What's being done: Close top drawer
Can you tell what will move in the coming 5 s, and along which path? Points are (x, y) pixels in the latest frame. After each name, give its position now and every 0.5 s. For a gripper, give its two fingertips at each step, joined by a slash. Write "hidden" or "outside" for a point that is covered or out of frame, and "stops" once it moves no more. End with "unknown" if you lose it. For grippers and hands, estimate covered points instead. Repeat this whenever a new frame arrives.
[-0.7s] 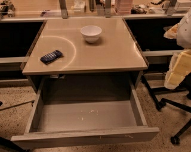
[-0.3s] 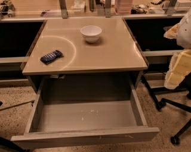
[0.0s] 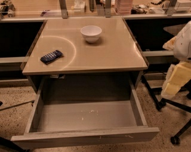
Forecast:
white gripper with yellow fingers: (163, 47)/(166, 97) (162, 64)/(164, 115) (161, 72)/(163, 124) (160, 81)/(164, 134) (158, 101)/(166, 151) (157, 103)/(166, 151) (151, 113)/(161, 151) (142, 126)/(153, 151) (139, 132)/(150, 151) (136, 135)/(147, 151) (129, 139)/(138, 151)

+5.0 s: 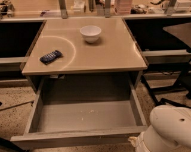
grey top drawer: (86, 109) (86, 103) (86, 98) (86, 98) (86, 93) (85, 87) (85, 85) (85, 81) (85, 76) stops
white gripper with yellow fingers: (129, 139)/(138, 151) (122, 129)/(133, 151) (115, 119)/(128, 151) (115, 118)/(129, 151) (114, 112)/(127, 149) (113, 104)/(125, 144) (112, 100)/(123, 138) (111, 93)/(121, 128) (110, 86)/(120, 120) (122, 85)/(129, 121) (139, 83)/(142, 123)

